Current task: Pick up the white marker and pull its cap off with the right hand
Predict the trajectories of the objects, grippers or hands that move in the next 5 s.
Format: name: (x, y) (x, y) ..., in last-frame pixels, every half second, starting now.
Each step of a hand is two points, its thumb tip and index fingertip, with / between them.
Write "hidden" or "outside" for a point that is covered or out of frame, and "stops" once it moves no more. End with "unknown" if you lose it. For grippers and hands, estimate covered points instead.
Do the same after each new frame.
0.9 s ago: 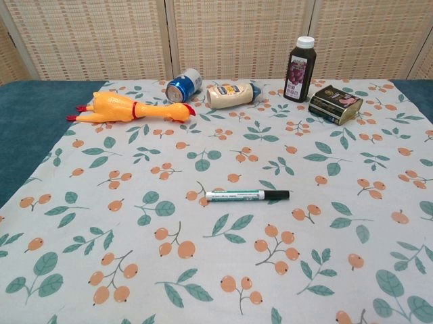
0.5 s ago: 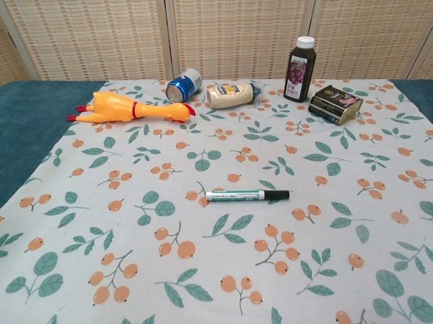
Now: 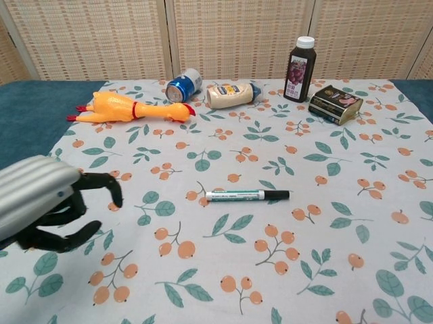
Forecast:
white marker with green label: (237, 196) (237, 196) (237, 196) (237, 196) (237, 199) (234, 197) (236, 184) (233, 180) stops
black marker cap: (277, 195) (277, 195) (277, 195) (277, 195) (276, 206) (273, 209) (278, 193) (277, 181) (283, 181) stops
left robot hand: (99, 224)/(119, 205) (174, 206)/(187, 191) (214, 197)/(224, 185) (222, 200)/(230, 187) (218, 201)/(226, 191) (215, 196)/(222, 188) (218, 185)/(223, 176) (215, 185)/(220, 174) (219, 186)/(224, 175) (219, 185)/(224, 174) (217, 183)/(222, 172)
right robot hand: outside outside outside outside outside outside (393, 213)/(369, 161) (328, 195)/(321, 170) (305, 187)/(301, 166) (291, 186)/(290, 171) (283, 185)/(285, 174)

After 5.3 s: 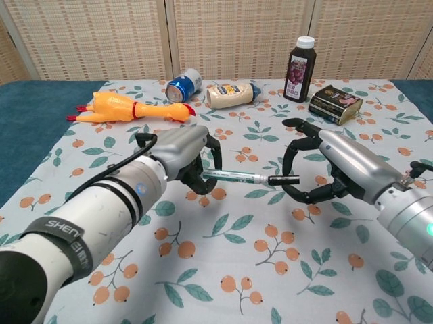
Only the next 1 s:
white marker with green label: (233, 176) (220, 180) (205, 192)
black marker cap: (283, 180) (322, 178) (330, 194)
left robot hand: (213, 180)/(219, 169) (199, 183)/(204, 173) (185, 196)/(193, 183)
right robot hand: (284, 186)/(286, 174) (323, 184)/(324, 172) (333, 199)/(320, 174)

